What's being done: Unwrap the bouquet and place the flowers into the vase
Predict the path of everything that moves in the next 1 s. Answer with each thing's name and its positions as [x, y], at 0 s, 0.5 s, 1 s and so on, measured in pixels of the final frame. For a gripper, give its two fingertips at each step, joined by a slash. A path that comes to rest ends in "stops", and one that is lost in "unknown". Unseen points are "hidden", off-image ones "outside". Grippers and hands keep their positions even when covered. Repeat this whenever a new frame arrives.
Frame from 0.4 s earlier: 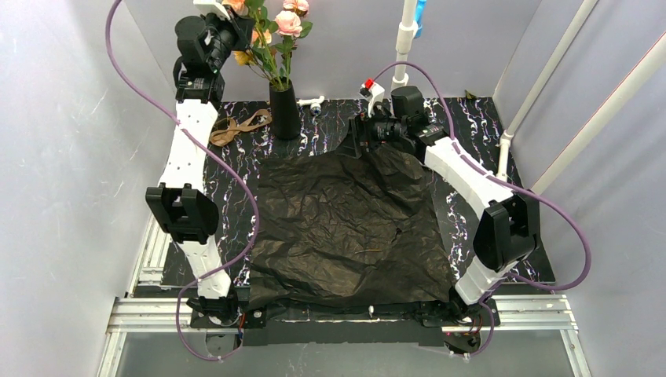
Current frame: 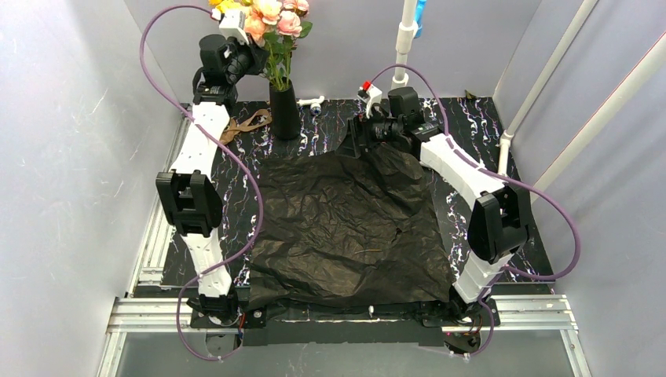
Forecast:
robot's left gripper: [269, 49]/[269, 49] [257, 67]/[278, 69] [204, 95]/[233, 92]
robot's right gripper: [336, 151]/[352, 142] [337, 153]/[353, 143] [355, 149]/[374, 136]

